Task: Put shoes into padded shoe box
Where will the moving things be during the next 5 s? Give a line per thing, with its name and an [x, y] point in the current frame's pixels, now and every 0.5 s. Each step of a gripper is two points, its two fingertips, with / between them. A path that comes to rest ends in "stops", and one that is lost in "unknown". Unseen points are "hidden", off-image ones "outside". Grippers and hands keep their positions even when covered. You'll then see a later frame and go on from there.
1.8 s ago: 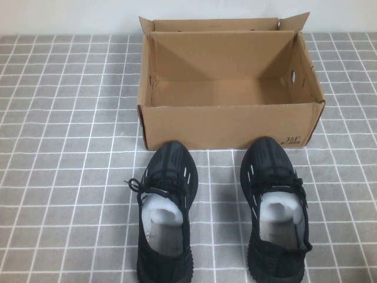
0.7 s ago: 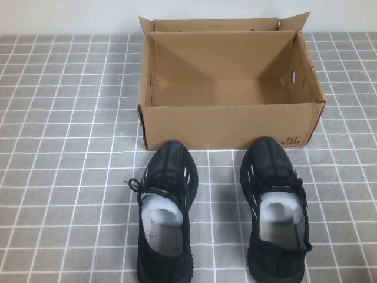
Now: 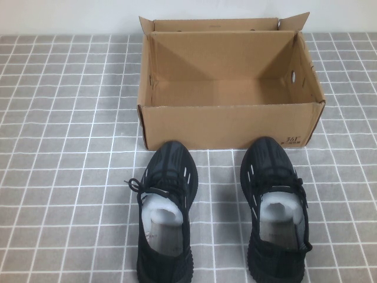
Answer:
black knit sneaker: [275, 212] [275, 212] [275, 212] [275, 212] [275, 212] [275, 212] [274, 213] [250, 203] [218, 81] [194, 10] [195, 13]
black robot gripper: outside outside outside outside [337, 194]/[343, 187] [296, 200]/[307, 186] [268, 196]/[276, 183] [255, 175]/[260, 167] [237, 66]/[242, 63] [217, 0]/[221, 0] [208, 0]/[212, 0]

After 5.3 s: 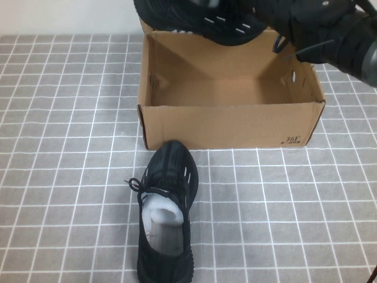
black knit sneaker: [206, 14] [214, 34] [221, 50] [222, 52] [224, 51] [226, 46] [234, 34] [249, 32] [240, 32] [253, 34] [225, 33]
brown cardboard shoe box: [229, 84] [231, 83] [234, 82] [235, 81] [236, 81] [238, 83] stops
black robot gripper: [216, 0]/[220, 0] [216, 26]/[221, 21] [215, 48]/[221, 40] [214, 56]/[219, 48] [216, 56]/[221, 49] [224, 45]/[229, 38] [242, 31]/[246, 24] [249, 27]/[253, 19] [239, 25]/[243, 18] [247, 28]/[252, 21] [227, 25]/[231, 18]

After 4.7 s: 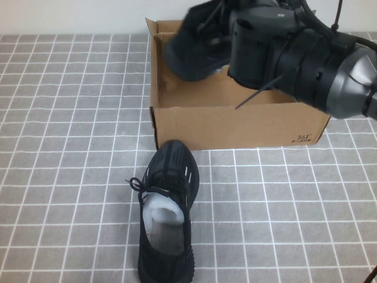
black knit sneaker: [227, 35] [223, 31] [223, 27] [220, 9] [203, 28] [215, 46] [227, 60] [231, 59] [240, 51] [240, 64] [231, 84]
black robot gripper: [228, 28]/[232, 21] [225, 23]/[229, 16] [225, 18]/[229, 11] [224, 2]/[228, 2] [214, 12]/[218, 6] [225, 31]/[230, 24] [237, 48]/[242, 41] [243, 48]/[247, 41] [251, 43]/[256, 36] [245, 57]/[250, 48] [234, 61]/[239, 50]

